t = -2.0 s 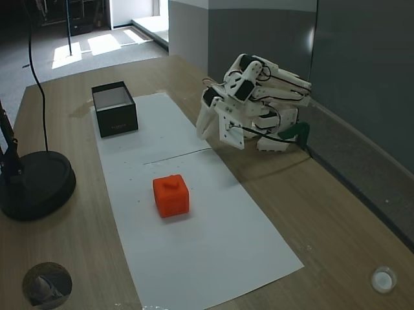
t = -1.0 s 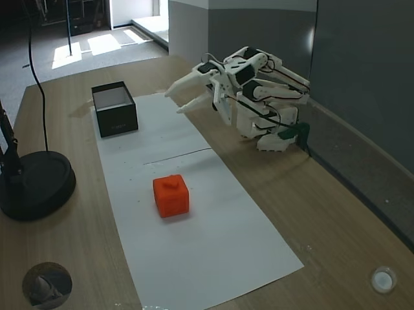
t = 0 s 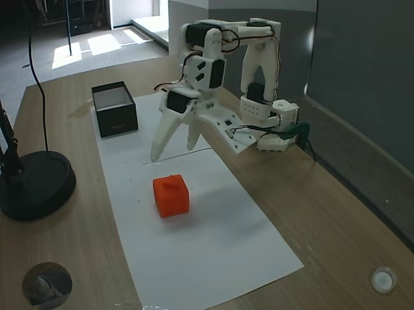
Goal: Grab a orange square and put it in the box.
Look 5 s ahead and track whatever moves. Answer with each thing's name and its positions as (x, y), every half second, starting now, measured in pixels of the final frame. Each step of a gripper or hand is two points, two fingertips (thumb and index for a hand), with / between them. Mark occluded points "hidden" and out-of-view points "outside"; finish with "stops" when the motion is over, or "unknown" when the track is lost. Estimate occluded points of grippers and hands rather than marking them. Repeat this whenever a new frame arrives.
orange cube: (171, 196) (171, 196) (170, 195) (169, 195) (170, 193) (127, 146) (117, 119) (117, 100) (116, 103) (115, 106) (115, 106)
white robot gripper: (153, 161)/(190, 149) (157, 191)/(190, 173) (153, 201)/(186, 182) (144, 198)/(177, 182) (153, 194)/(175, 181) (114, 144)/(130, 138) (106, 114)/(120, 114) (108, 94)/(121, 97) (103, 78)/(120, 87) (111, 76)/(125, 81) (160, 72)/(169, 76)

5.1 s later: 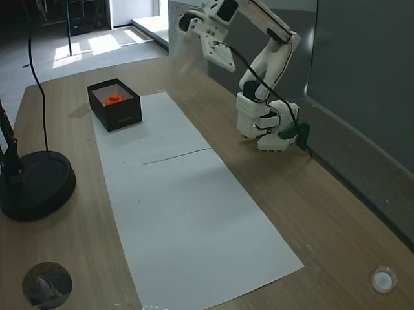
white robot gripper: (171, 71)/(180, 76) (198, 69)/(200, 74) (182, 83)/(183, 88) (195, 120)/(198, 123) (202, 141)/(208, 143) stops
human hand: outside outside outside outside outside outside (69, 90)/(83, 86) (110, 94)/(124, 89) (119, 93)/(133, 90) (117, 76)/(129, 72) outside

